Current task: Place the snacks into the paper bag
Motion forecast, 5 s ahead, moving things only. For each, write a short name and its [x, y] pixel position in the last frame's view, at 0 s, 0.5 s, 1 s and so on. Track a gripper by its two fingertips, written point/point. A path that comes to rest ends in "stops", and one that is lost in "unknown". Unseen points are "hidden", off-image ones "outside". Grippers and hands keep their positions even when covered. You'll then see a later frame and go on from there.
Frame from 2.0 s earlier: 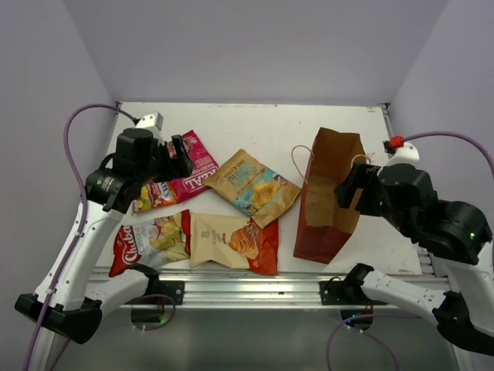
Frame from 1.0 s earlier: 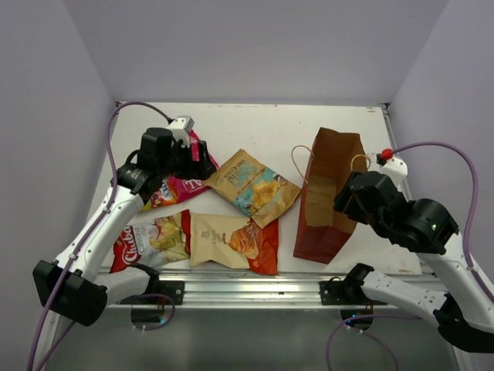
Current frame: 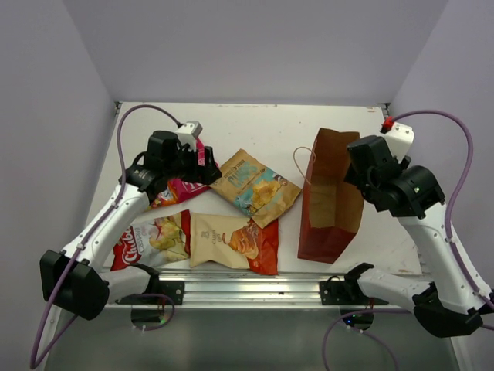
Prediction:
red paper bag: [332, 196] [333, 196] [337, 198] [335, 197] [336, 196] [337, 196] [340, 198] [341, 199] [337, 196] [340, 202] [340, 205]
tan and teal chip bag: [252, 187] [252, 187] [252, 187] [254, 187] [258, 184] [263, 177] [267, 169] [263, 157] [281, 134] [316, 136] [336, 153]
robot's left gripper: [199, 170]/[221, 174] [200, 171]/[221, 176] [204, 179]/[224, 183] [210, 199]/[229, 201] [217, 192]/[236, 192] [231, 184]/[240, 182] [243, 173]/[243, 173] [242, 145]/[242, 145] [273, 106]/[273, 106] [317, 92]/[317, 92] [350, 124]/[350, 124]
robot's right gripper: [359, 172]/[382, 180] [364, 192]/[386, 199] [371, 206]/[371, 206] [370, 202]/[370, 202] [369, 200]/[369, 200] [367, 201]/[367, 201] [364, 203]/[364, 203] [362, 206]/[362, 206] [365, 196]/[365, 196] [363, 207]/[363, 207] [364, 209]/[364, 209]

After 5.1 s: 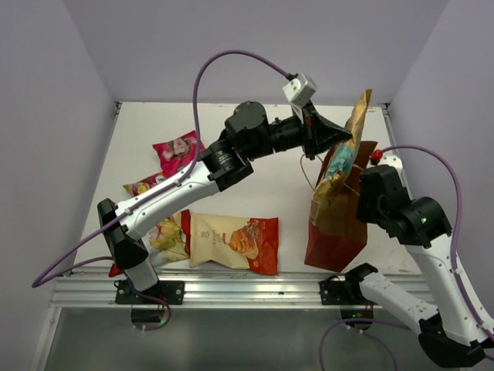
tan and teal chip bag: [340, 158] [332, 184] [327, 204] [330, 200] [328, 199] [327, 200] [326, 206] [325, 211] stops
cream and orange chip bag: [235, 243] [235, 243] [235, 243] [235, 243] [245, 225] [269, 179] [321, 135] [335, 175] [334, 169] [317, 130] [314, 121]
robot's left gripper: [351, 134]/[351, 134] [342, 168]/[347, 175] [251, 164]/[273, 168] [192, 245]/[221, 246] [208, 255]/[208, 255] [262, 173]/[262, 173] [316, 122]/[316, 122] [335, 181]/[335, 181] [336, 193]/[336, 193] [297, 121]/[297, 121] [332, 140]/[332, 140]

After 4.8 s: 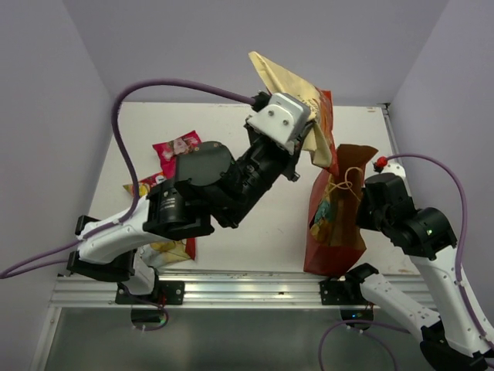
tan and teal chip bag: [323, 212] [323, 212] [319, 200] [317, 196] [321, 196] [319, 195] [318, 195] [318, 195] [318, 195] hidden hidden
cream and orange chip bag: [300, 109] [334, 139] [338, 168] [326, 204] [326, 208] [324, 208] [323, 208] stops
pink REAL chip bag: [188, 166] [188, 166] [188, 166] [188, 166] [188, 166] [188, 166] [188, 166] [188, 164] [276, 99] [322, 168] [333, 186]
robot's left gripper: [311, 120]/[311, 120] [343, 151]/[343, 151] [351, 195]/[351, 195] [344, 186]/[366, 217] [230, 118]/[272, 130] [154, 153]/[181, 151] [163, 174]/[188, 172] [182, 171]/[182, 171] [253, 100]/[253, 100] [321, 162]/[321, 162] [333, 186]/[350, 201]
robot's right gripper: [360, 214]/[360, 214] [359, 215]/[360, 215] [368, 207]/[369, 207] [370, 211]/[370, 211] stops

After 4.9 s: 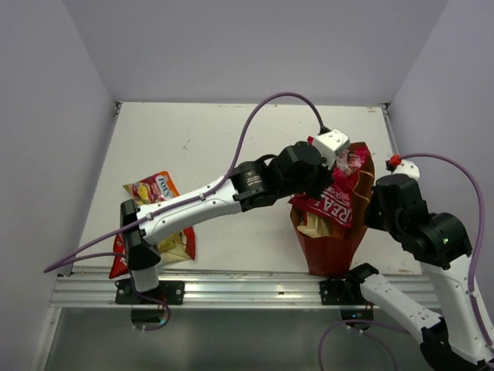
tan and teal chip bag: hidden [315, 196] [315, 196] [316, 196] [317, 196] hidden hidden hidden hidden hidden [303, 195]
cream and orange chip bag: [320, 209] [318, 208] [316, 207] [317, 208] [318, 208] [318, 209] [313, 209] [308, 210] stops
pink REAL chip bag: [330, 183] [341, 195] [345, 200] stops
red and white Chuba chip bag: [154, 242] [154, 242] [154, 242] [155, 240] [213, 178] [322, 178] [335, 194] [325, 203] [328, 194] [328, 198] [327, 203]
robot's left gripper: [332, 181]/[332, 182] [301, 162]/[333, 183] [154, 184]/[182, 177] [159, 238]/[178, 233] [220, 166]/[220, 166] [335, 161]/[335, 161] [341, 211]/[341, 211] [337, 195]/[337, 195] [340, 183]/[340, 183] [337, 197]/[344, 200] [266, 112]/[301, 122]

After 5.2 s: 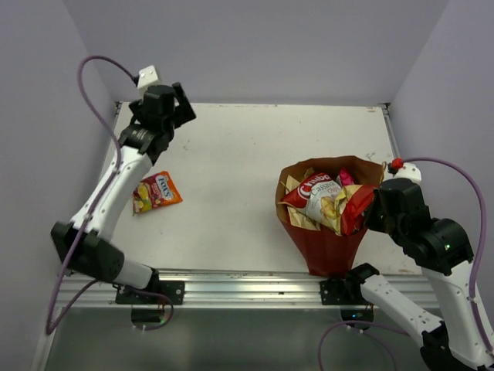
red paper bag: [329, 213] [329, 213] [329, 213] [330, 213] [330, 214] [330, 214] [330, 214] [330, 214] [329, 212] [296, 188] [262, 186]
tan and teal chip bag: [303, 195] [303, 195] [304, 195] [304, 195] hidden hidden [304, 196] [305, 196] [303, 193] [272, 166] hidden
cream and orange chip bag: [309, 208] [309, 208] [309, 208] [310, 208] [310, 209] [310, 209] [310, 209] [310, 209] [309, 206] [282, 181] [251, 179]
red and white Chuba chip bag: [327, 202] [327, 202] [327, 202] [327, 204] [326, 207] [326, 208] [327, 206] [327, 206] [326, 203] [297, 177] [262, 173]
orange Fox's candy packet: [153, 192] [157, 186] [171, 162] [216, 159] [308, 191] [350, 203] [345, 190] [344, 188] [344, 186] [316, 160] [281, 156]
robot's left gripper: [160, 120]/[188, 109] [139, 188]/[162, 177] [145, 188]/[145, 187] [239, 116]/[240, 116] [349, 198]/[350, 198] [332, 183]/[358, 202] [246, 161]/[277, 166] [253, 191]/[282, 197] [283, 195]/[283, 195] [259, 164]/[259, 164] [223, 161]/[223, 161]
robot's right gripper: [369, 212]/[369, 212] [369, 212]/[369, 212] [369, 212]/[369, 212] [368, 211]/[368, 211] [370, 213]/[370, 213] [371, 214]/[371, 214] [370, 214]/[370, 214] [370, 214]/[370, 214] [368, 214]/[369, 214] [340, 184]/[340, 184] [301, 178]/[302, 178]

